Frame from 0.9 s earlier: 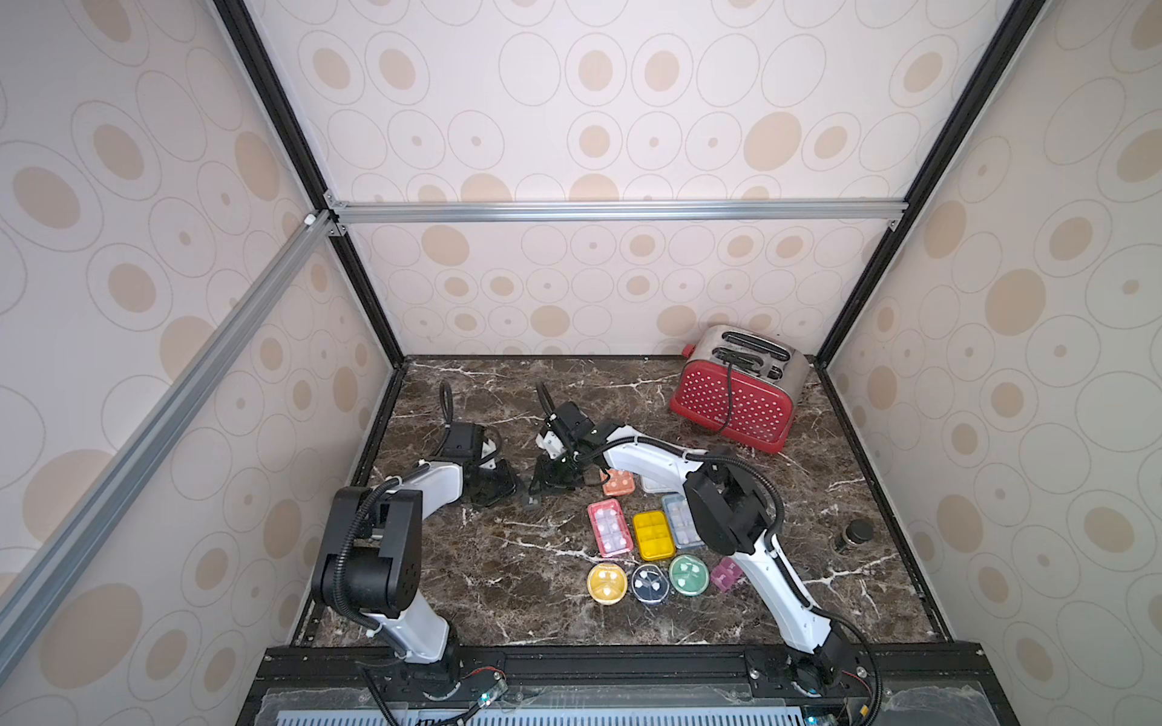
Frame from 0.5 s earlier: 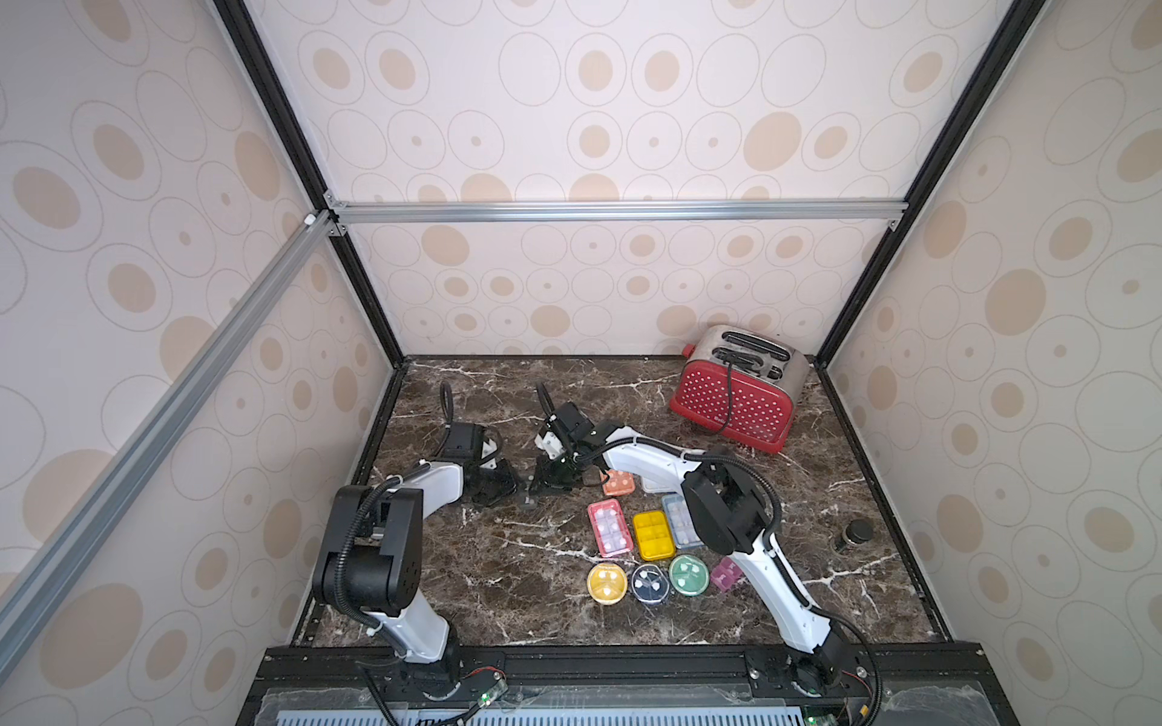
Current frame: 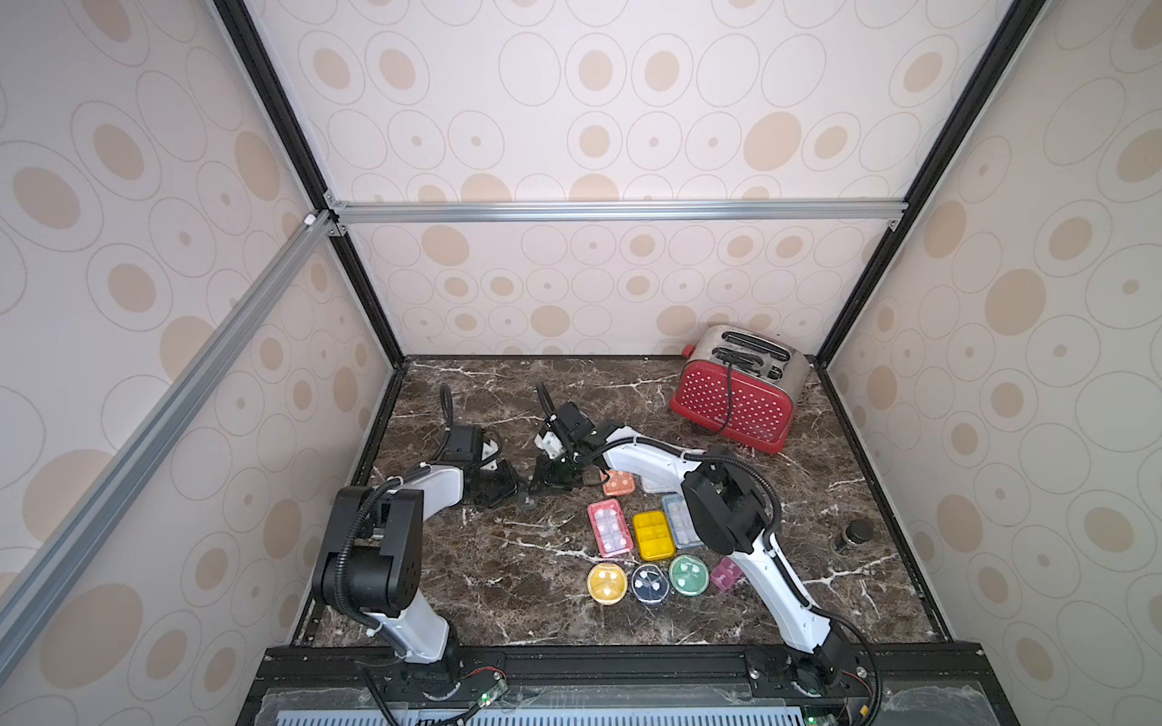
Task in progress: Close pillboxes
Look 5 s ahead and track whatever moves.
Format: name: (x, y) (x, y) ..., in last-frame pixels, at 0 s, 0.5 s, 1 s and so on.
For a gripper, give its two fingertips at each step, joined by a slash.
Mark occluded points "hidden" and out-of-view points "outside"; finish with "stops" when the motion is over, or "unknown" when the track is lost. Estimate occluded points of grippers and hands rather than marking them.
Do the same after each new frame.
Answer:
robot's left gripper: (517, 492)/(526, 486) (503, 480)/(516, 472) (493, 470)/(501, 461) (502, 480)/(509, 471) (510, 480)/(517, 472) (516, 480)/(523, 472) (513, 482)/(527, 466) (506, 499)/(542, 480) (507, 498)/(535, 488) (515, 492)/(539, 485) (536, 485)/(555, 481)
robot's right gripper: (529, 493)/(537, 494) (517, 485)/(550, 487) (508, 462)/(541, 464) (510, 471)/(539, 475) (518, 476)/(536, 478) (523, 478)/(532, 479) (524, 478)/(546, 480) (564, 455)/(605, 453) (615, 465)/(658, 464) (620, 466)/(662, 467) (633, 464)/(674, 468)

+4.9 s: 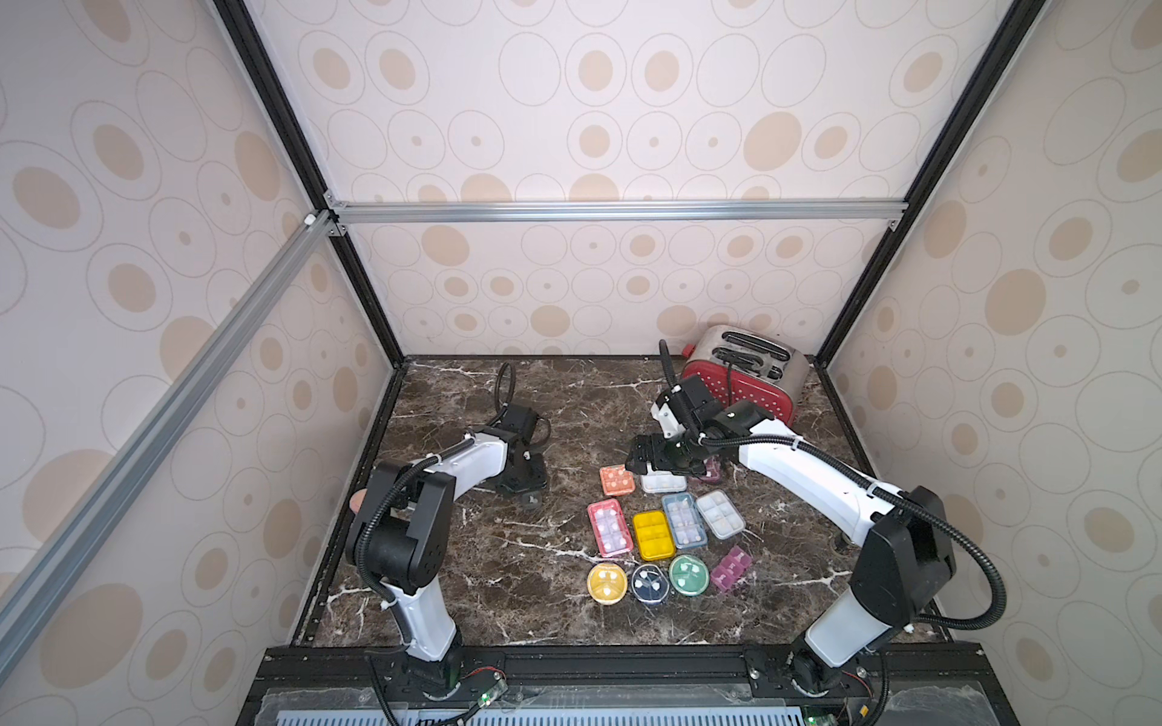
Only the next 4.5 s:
small clear pillbox: (530, 490) (566, 483) (586, 480) stops
robot's left gripper: (524, 491)/(544, 485) (564, 479)/(582, 475) (582, 479)/(599, 474) (575, 482)/(606, 475) (496, 441)/(542, 440) (452, 442)/(495, 443) (446, 432)/(490, 435) (408, 457)/(453, 448) (416, 452)/(462, 444) (421, 458)/(466, 451)
robot's right gripper: (628, 465)/(669, 468) (647, 466)/(688, 471) (661, 465)/(701, 472) (677, 466)/(719, 473) (720, 484)/(768, 482) (738, 481)/(785, 481) (740, 465)/(788, 467) (738, 455)/(783, 455) stops

